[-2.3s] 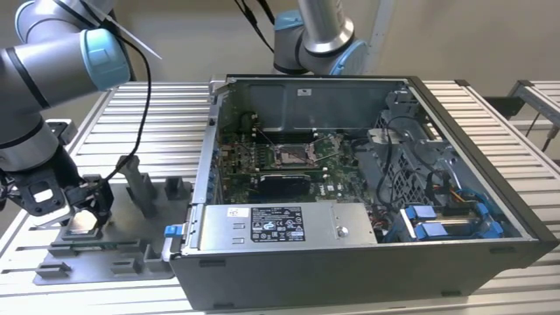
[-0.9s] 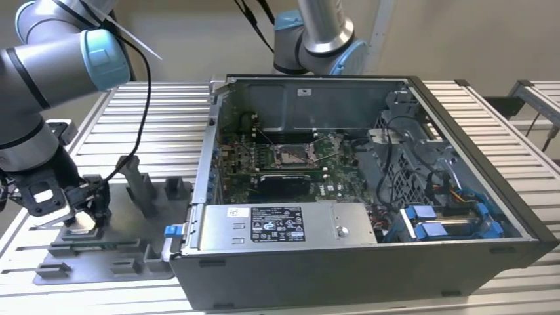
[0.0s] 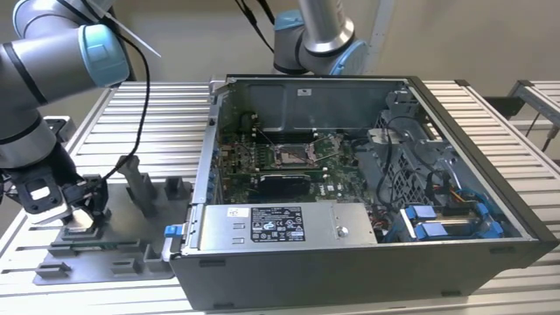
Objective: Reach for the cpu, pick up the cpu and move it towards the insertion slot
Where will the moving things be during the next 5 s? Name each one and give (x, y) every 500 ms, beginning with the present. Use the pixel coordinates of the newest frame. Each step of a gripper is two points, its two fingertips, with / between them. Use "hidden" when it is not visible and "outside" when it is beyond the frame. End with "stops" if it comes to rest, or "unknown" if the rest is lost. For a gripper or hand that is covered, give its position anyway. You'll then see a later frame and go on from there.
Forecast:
silver CPU chip: (80, 221) (79, 219) (76, 216) (73, 213) (69, 209) (66, 206) (62, 202) (59, 198) (58, 197) stops
black two-finger gripper: (66, 220)/(97, 219) (64, 218)/(95, 217) (62, 216)/(93, 214) (58, 212)/(90, 211) (55, 209)/(87, 207) (52, 205)/(84, 203) (48, 201)/(81, 199) (45, 198)/(79, 197) (43, 196)/(78, 195) (41, 194)/(76, 193) (40, 193)/(75, 191)

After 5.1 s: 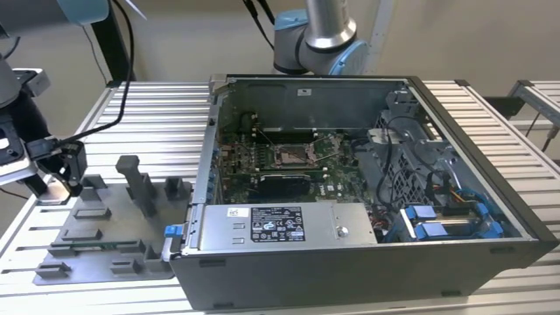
silver CPU chip: (54, 193) (52, 191) (51, 189) (49, 187) (47, 185) (45, 183) (43, 181) (41, 179) (39, 178) stops
black two-finger gripper: (39, 192)/(74, 191) (38, 190)/(73, 189) (36, 188)/(71, 187) (34, 186)/(70, 185) (32, 184)/(68, 183) (30, 182)/(66, 181) (28, 180)/(65, 179) (26, 178)/(63, 178) (24, 177)/(62, 176) stops

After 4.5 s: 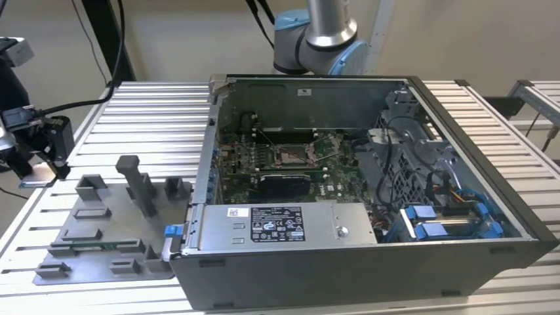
silver CPU chip: (38, 176) (37, 175) (36, 174) (34, 171) (31, 168) (28, 165) (25, 162) (23, 159) (20, 156) (18, 154) (15, 150)
black two-finger gripper: (23, 175)/(61, 174) (22, 174)/(60, 173) (21, 173)/(59, 171) (18, 171)/(58, 170) (15, 167)/(56, 166) (12, 164)/(53, 162) (9, 161)/(51, 159) (7, 158)/(49, 157) (5, 155)/(48, 154) (2, 152)/(46, 151) (1, 147)/(43, 147)

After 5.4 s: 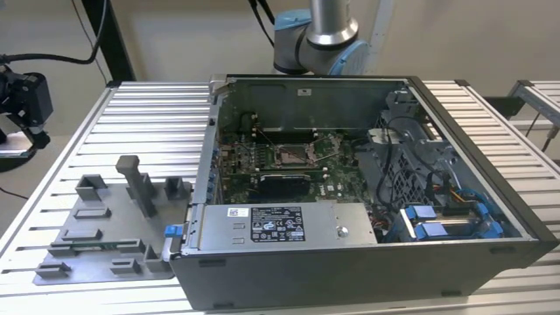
silver CPU chip: (12, 146) (7, 138) (4, 131) (1, 123) (1, 122) (1, 121) (2, 121) (7, 120) (14, 120) (23, 120) (32, 120)
black two-finger gripper: (0, 144)/(40, 143) (0, 137)/(35, 135) (0, 131)/(31, 129) (0, 123)/(26, 122) (0, 122)/(26, 121) (0, 121)/(26, 120) (0, 121)/(27, 119) (0, 120)/(34, 119) (0, 118)/(42, 119) (6, 118)/(51, 118) (14, 118)/(59, 118)

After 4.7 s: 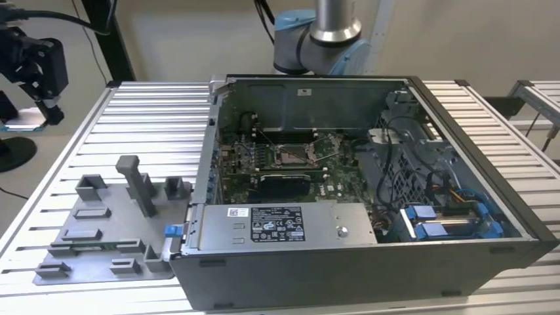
silver CPU chip: (26, 120) (35, 120) (44, 120) (53, 119) (63, 119) (72, 119) (82, 119) (92, 118) (102, 118) (111, 118) (121, 117)
black two-finger gripper: (9, 118)/(54, 118) (18, 118)/(62, 118) (27, 118)/(71, 118) (36, 118)/(80, 118) (47, 118)/(89, 118) (57, 118)/(98, 118) (67, 118)/(108, 118) (77, 118)/(117, 118) (86, 118)/(126, 118) (96, 118)/(135, 117) (105, 117)/(144, 117)

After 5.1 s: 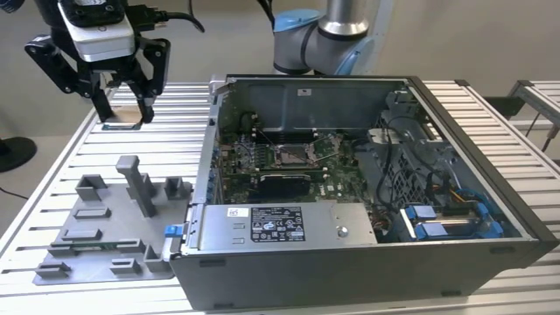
silver CPU chip: (123, 117) (133, 117) (143, 117) (153, 117) (163, 116) (173, 116) (182, 116) (192, 116) (200, 116) (208, 116) (218, 115)
black two-finger gripper: (107, 117)/(146, 117) (116, 117)/(156, 117) (126, 117)/(166, 117) (136, 117)/(176, 117) (145, 116)/(185, 117) (155, 116)/(194, 117) (164, 116)/(203, 116) (172, 116)/(213, 116) (181, 116)/(221, 116) (189, 116)/(229, 116) (199, 115)/(239, 116)

